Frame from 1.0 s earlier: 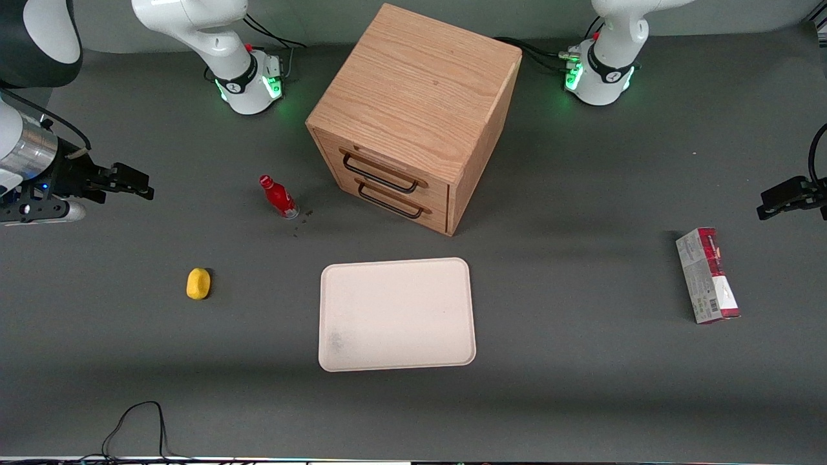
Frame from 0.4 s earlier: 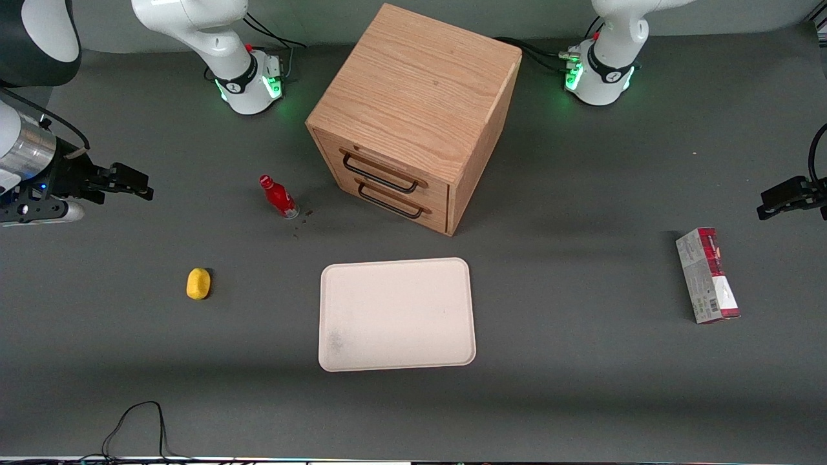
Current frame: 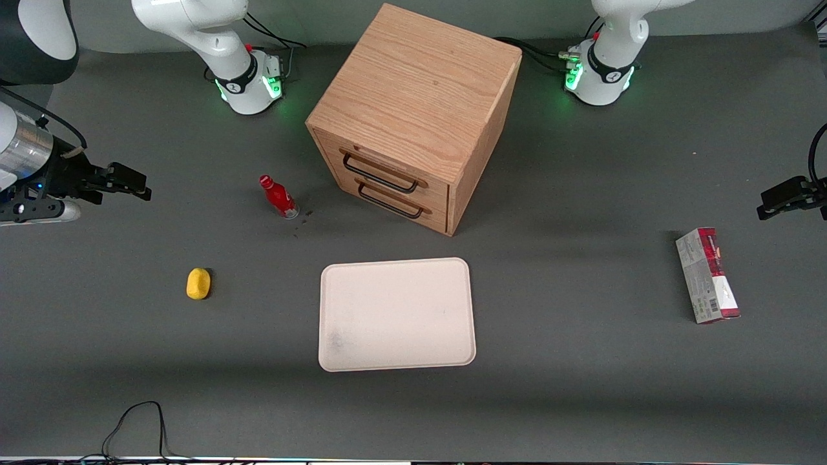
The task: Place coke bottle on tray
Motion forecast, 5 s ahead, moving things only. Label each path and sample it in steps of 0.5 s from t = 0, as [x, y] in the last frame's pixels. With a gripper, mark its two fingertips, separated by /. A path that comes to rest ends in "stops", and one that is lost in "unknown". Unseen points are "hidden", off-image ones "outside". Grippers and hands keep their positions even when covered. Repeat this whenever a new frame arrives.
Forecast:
gripper: [103, 199]/[148, 196] [100, 201]/[146, 197] [133, 182]/[182, 179] [186, 162]/[235, 160] [217, 178]/[258, 177] [236, 188]/[273, 187] [253, 193]/[287, 192] [254, 193]/[288, 191] [260, 188]/[280, 187] [264, 188]/[275, 187] [249, 190]/[261, 190]

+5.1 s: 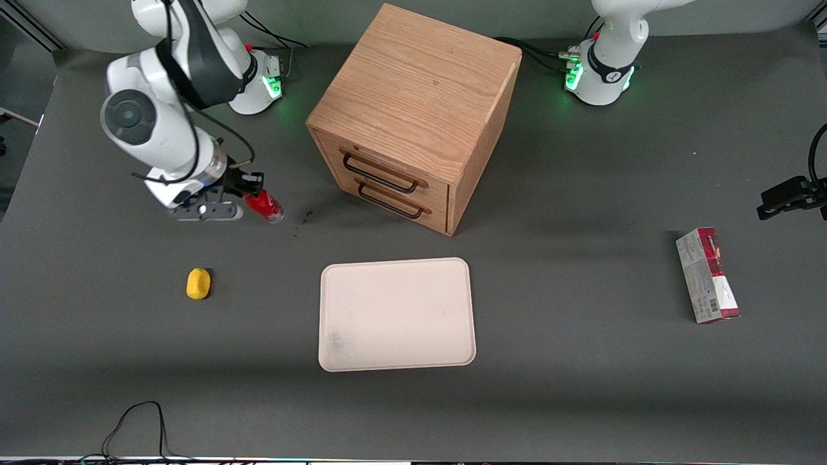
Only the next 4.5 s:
red coke bottle: [264, 204] [232, 230] [250, 280] [298, 323] [320, 335] [328, 336] stops
gripper: [241, 195]/[254, 195] [203, 222]/[218, 223] [207, 277]/[222, 279] [284, 318]/[297, 322] [299, 329]/[311, 333] [312, 328]/[324, 333] [304, 326]/[331, 337] [295, 325]/[331, 338] [233, 291]/[275, 296] [152, 222]/[196, 220]

